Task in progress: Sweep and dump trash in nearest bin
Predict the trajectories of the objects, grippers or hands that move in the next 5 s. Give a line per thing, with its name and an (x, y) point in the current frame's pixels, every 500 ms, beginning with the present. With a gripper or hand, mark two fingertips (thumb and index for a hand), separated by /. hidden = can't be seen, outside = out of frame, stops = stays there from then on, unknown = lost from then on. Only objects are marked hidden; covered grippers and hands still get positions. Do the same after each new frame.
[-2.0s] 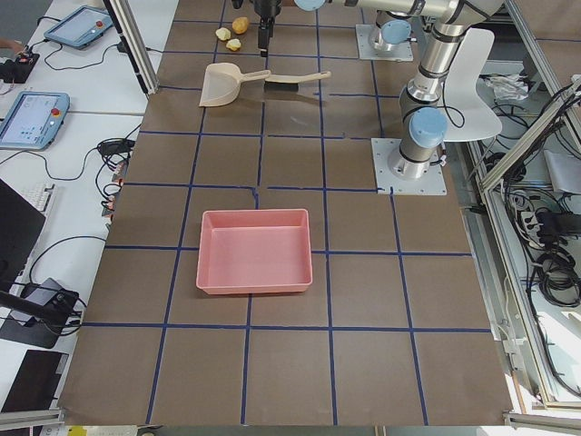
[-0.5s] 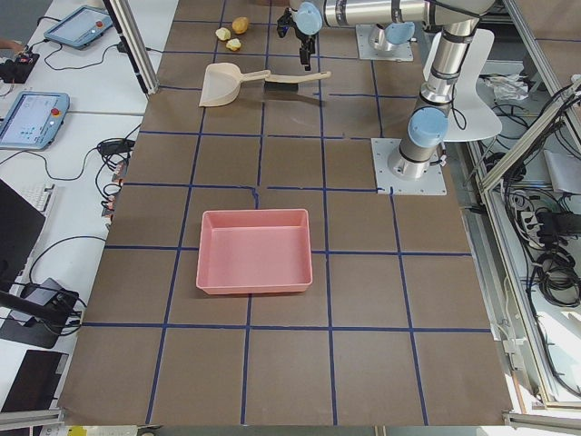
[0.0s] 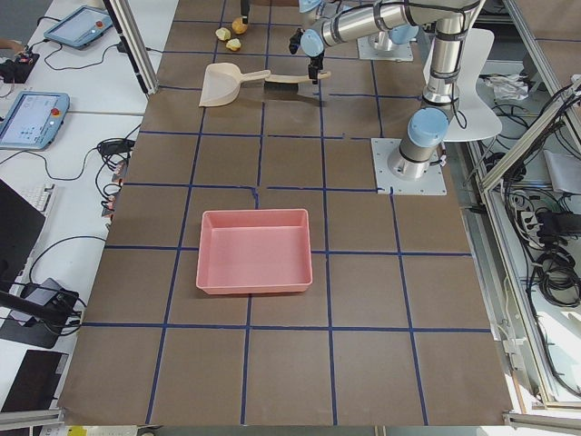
beige hand brush with black bristles: (293, 81) (293, 81) (293, 81) (294, 80) (296, 77) (298, 74) (297, 73) (297, 73) (293, 69) (274, 58) (258, 50)
beige dustpan: (226, 84) (226, 84) (226, 84) (226, 84) (226, 84) (226, 84) (226, 84) (226, 85) (225, 84) (221, 73) (227, 31)
robot's left gripper: (316, 84)/(321, 70) (317, 85)/(322, 72) (319, 85)/(322, 77) (320, 83)/(321, 79) (320, 82)/(321, 79) (329, 80)/(330, 77) (341, 83)/(342, 80) (341, 81)/(341, 78) (325, 73)/(326, 70) (308, 62)/(308, 58) (293, 54)/(293, 50)
robot's right gripper: (245, 24)/(247, 12) (240, 53)/(243, 41) (242, 66)/(245, 54) (248, 70)/(249, 58) (254, 77)/(254, 64) (259, 81)/(259, 67) (259, 81)/(258, 69) (258, 80)/(258, 72) (258, 79)/(258, 74) (253, 65)/(253, 61) (260, 21)/(260, 17)

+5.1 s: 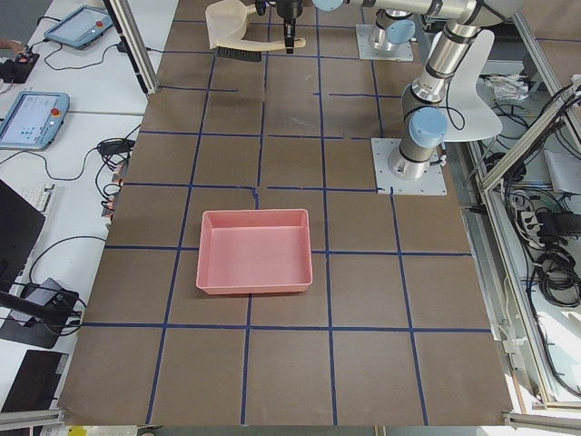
beige hand brush with black bristles: (254, 48) (245, 43) (236, 39) (230, 36) (231, 39) (233, 42) (236, 44) (239, 45) (245, 37) (251, 29) (253, 22)
beige dustpan: (229, 22) hidden hidden hidden hidden hidden hidden (247, 7) (248, 10) stops
person's hand: (17, 51)/(23, 49) (17, 51)/(23, 49) (17, 51)/(23, 49) (17, 51)/(23, 49) (17, 51)/(23, 50) (15, 52)/(20, 51) (9, 56)/(14, 55) (3, 60)/(7, 58) outside outside outside
robot's left gripper: (290, 53)/(290, 49) (274, 41)/(275, 37) (261, 41)/(263, 38) (250, 45)/(253, 43) (247, 49)/(249, 47) (252, 50)/(254, 48) (255, 48)/(256, 45) (263, 50)/(264, 48) (265, 47)/(266, 45) (272, 41)/(273, 38) (278, 30)/(281, 28)
robot's right gripper: (264, 9)/(263, 5) outside outside outside outside outside outside outside stops

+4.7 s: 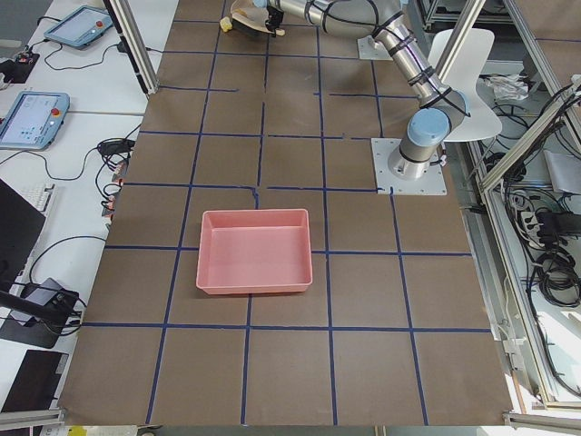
beige hand brush with black bristles: (254, 25) (252, 20) (249, 14) (245, 14) (234, 26) (232, 31) (243, 25) (253, 19) (264, 12) (271, 10) (271, 16)
pale yellow scrap: (226, 25) (226, 25) (226, 25) (226, 25) (226, 25) (227, 23) (231, 20) (234, 17) (238, 15) (240, 13) hidden
robot's left gripper: (274, 37)/(276, 34) (281, 27)/(284, 24) (278, 16)/(280, 14) (254, 24)/(256, 22) (246, 47)/(248, 45) (249, 46)/(252, 44) (255, 43)/(258, 41) (270, 34)/(273, 32) (282, 25)/(285, 23) (286, 19)/(290, 18) (290, 23)/(293, 22)

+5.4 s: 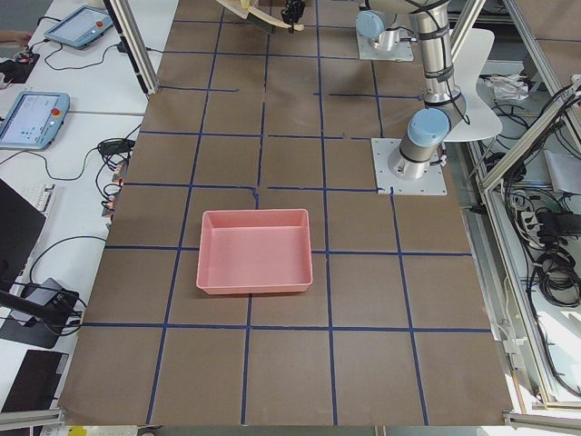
beige hand brush with black bristles: (271, 21) (277, 57) (283, 70) (289, 81) stops
robot's left gripper: (292, 33)/(294, 31) (303, 62)/(304, 59) (317, 74)/(317, 71) (316, 81)/(316, 77) (315, 82)/(315, 79) (316, 83)/(315, 80) (317, 83)/(317, 80) (317, 84)/(316, 79) (316, 85)/(316, 78) (310, 84)/(310, 69) (283, 74)/(285, 56)

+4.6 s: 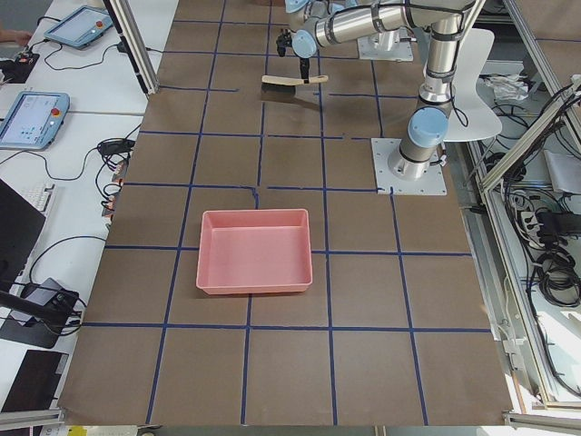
beige dustpan: hidden hidden hidden hidden hidden hidden hidden (215, 64) (217, 71) (220, 80) (221, 83)
robot's left gripper: (307, 83)/(307, 67) (279, 73)/(282, 55) (263, 66)/(268, 46) (259, 68)/(263, 48) (256, 70)/(261, 50) stops
robot's right gripper: outside outside outside outside outside outside (253, 13)/(254, 10) (247, 50)/(248, 46) (249, 64)/(249, 60) (250, 69)/(250, 65) (250, 71)/(250, 66)

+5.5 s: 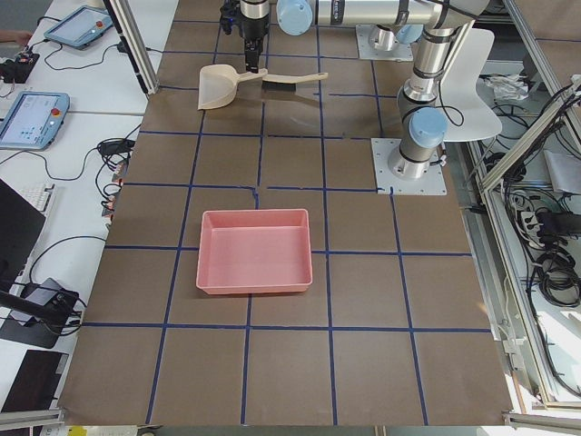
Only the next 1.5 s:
robot's right gripper: (248, 70)/(249, 62) (239, 48)/(242, 37) (243, 4)/outside outside

